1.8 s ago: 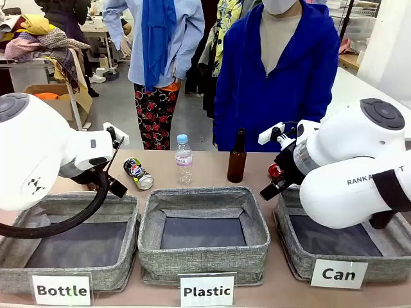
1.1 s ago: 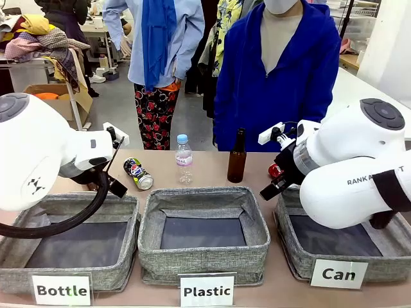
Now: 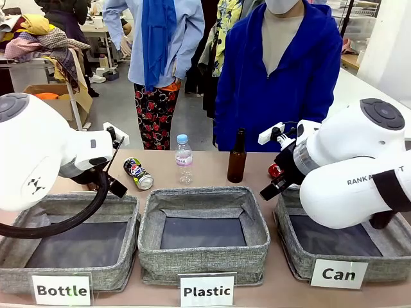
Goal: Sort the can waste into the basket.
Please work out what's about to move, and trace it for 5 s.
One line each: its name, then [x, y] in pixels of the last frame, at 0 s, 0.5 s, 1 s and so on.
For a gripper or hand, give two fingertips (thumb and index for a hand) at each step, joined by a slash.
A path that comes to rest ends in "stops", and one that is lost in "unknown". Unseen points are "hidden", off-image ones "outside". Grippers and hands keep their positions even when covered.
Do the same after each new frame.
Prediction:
brown glass bottle: [237, 159] [237, 159] [237, 159] [237, 159] [237, 159] [237, 159] [237, 159] [237, 159] [235, 145] [209, 113] [159, 127]
hand on the left: outside outside outside outside outside [213, 144]/[208, 147] [225, 141]/[218, 151] [240, 152]/[227, 167] [245, 145]/[230, 158] [222, 110]/[207, 124] [172, 117]/[151, 130]
robot's left gripper: [122, 196]/[100, 181] [128, 195]/[106, 180] [131, 190]/[118, 181] [27, 150]/[33, 160] outside outside outside [28, 113]/[15, 135] [104, 124]/[75, 128] [112, 130]/[83, 130] [116, 130]/[91, 133]
robot's right gripper: [283, 180]/[261, 196] [286, 177]/[263, 192] [303, 162]/[280, 165] [394, 143]/[386, 123] outside outside outside stops

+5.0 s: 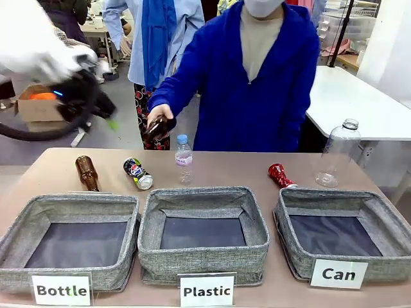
brown glass bottle: [159, 127] [108, 209] [100, 226] [94, 241] [92, 241] [97, 240] stops
hand on the left: [172, 117]/[151, 130] [126, 187]/[97, 201] [132, 157]/[114, 165] [152, 137]/[145, 139] [218, 151]/[215, 154] [212, 150]/[208, 154] [209, 150]/[204, 153] [210, 150]/[206, 153] [213, 151]/[209, 153] stops
hand on the right: outside outside outside outside outside outside outside outside [289, 146]/[301, 141] [323, 144]/[349, 133] [317, 159]/[356, 155]
robot's left gripper: [116, 130]/[91, 133] outside outside outside [20, 127]/[2, 137] [102, 148]/[73, 147] [140, 163]/[112, 164] [144, 164]/[117, 166] [149, 162]/[122, 172] [149, 156]/[126, 171] [150, 162]/[127, 174]

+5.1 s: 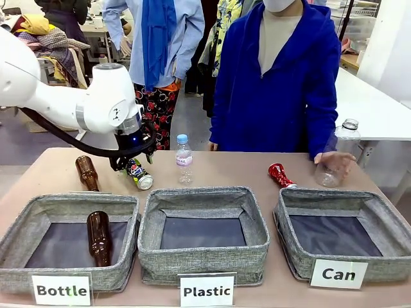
black and lime Pepsi can: [138, 173] [138, 173] [138, 173] [135, 172] [129, 162] [87, 159] [66, 195] [78, 193] [144, 188] [260, 183] [346, 190]
large clear plastic bottle: [338, 154] [322, 124] [254, 139] [205, 210] [202, 222] stops
hand on the left: [216, 150]/[211, 153] [218, 151]/[213, 154] [220, 151]/[216, 154] [226, 150]/[222, 153] [227, 150]/[223, 153] [217, 151]/[213, 153] [209, 150]/[204, 153] [207, 151]/[202, 154] [207, 151]/[202, 154] [199, 145]/[194, 149] outside
hand on the right: [315, 162]/[354, 158] [301, 131]/[340, 130] [250, 139]/[268, 154] [218, 197]/[227, 207] [227, 170]/[231, 177] [261, 140]/[267, 144] outside outside outside outside outside
robot's left gripper: [150, 164]/[126, 175] [144, 173]/[124, 182] [142, 174]/[128, 180] [140, 175]/[131, 179] [133, 161]/[123, 165] [98, 161]/[85, 163] [77, 202]/[72, 195] [77, 199]/[69, 194] [139, 192]/[131, 183] [282, 198]/[276, 183] [361, 205]/[357, 190]

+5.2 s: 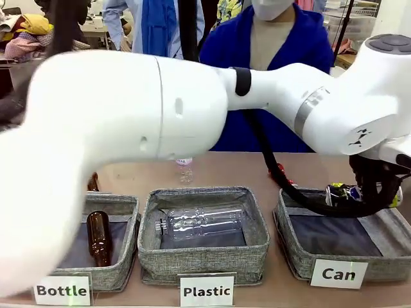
brown glass bottle: [87, 174] hidden hidden [60, 205] [69, 226] [72, 240] [65, 241] [61, 242] stops
black and lime Pepsi can: [363, 196] [359, 211] [354, 227] [351, 234] stops
hand on the left: outside outside outside [79, 193]/[48, 200] [77, 208]/[59, 218] [90, 177]/[82, 184] outside outside [195, 151]/[191, 154] outside [193, 150]/[188, 153]
robot's left gripper: [369, 209]/[364, 195] [370, 211]/[358, 180] [372, 209]/[361, 177] [348, 203]/[338, 173] [275, 185]/[267, 159] [252, 211]/[246, 182] [238, 194]/[231, 170] [152, 169]/[146, 168] [34, 162]/[47, 195] outside/[19, 164] outside/[16, 174]
robot's right gripper: outside outside outside outside outside outside outside outside [391, 198]/[393, 152] [387, 186]/[392, 143] [385, 189]/[390, 145]

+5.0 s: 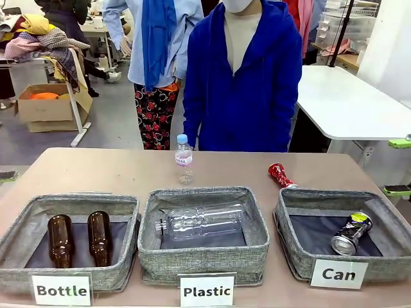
small water bottle with blue cap: [184, 160] [184, 160] [184, 160] [186, 158] [195, 162] [206, 215] [209, 247] stops
hand on the left: [193, 150]/[188, 153] [183, 131]/[179, 136] [183, 130]/[171, 133] [196, 158]/[174, 150] [201, 153]/[185, 152] [183, 190]/[193, 203] [181, 162]/[191, 172] outside [194, 150]/[190, 153] stops
robot's right gripper: [385, 189]/[390, 145] [385, 189]/[389, 145] [366, 183]/[353, 149] [356, 172]/[326, 150] [356, 173]/[327, 151] [336, 162]/[304, 152] [312, 164]/[284, 163] [290, 178]/[267, 181] [286, 185]/[264, 188] [280, 188]/[275, 189] [282, 187]/[275, 188]

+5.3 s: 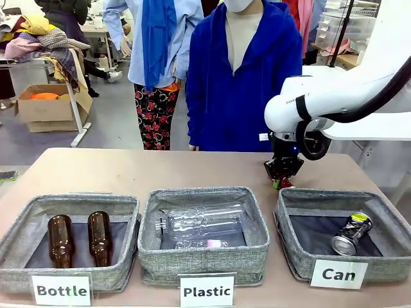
black and lime Pepsi can: [351, 234] [351, 234] [351, 234] [351, 234] [351, 234] [345, 232] stops
crushed red can: [283, 180] [295, 162] [345, 169] [381, 185] [391, 194] [373, 231] [371, 243] [373, 248] stops
hand on the left: [198, 151]/[193, 154] [208, 152]/[204, 155] stops
robot's right gripper: [282, 187]/[275, 188] [295, 165]/[287, 165] [347, 182]/[341, 183] [389, 198]/[393, 203] [385, 205]/[392, 212] [374, 199]/[386, 213] [366, 194]/[387, 218] [343, 186]/[344, 191] [332, 156]/[330, 130] [324, 132]/[330, 96] [327, 138]/[330, 103]

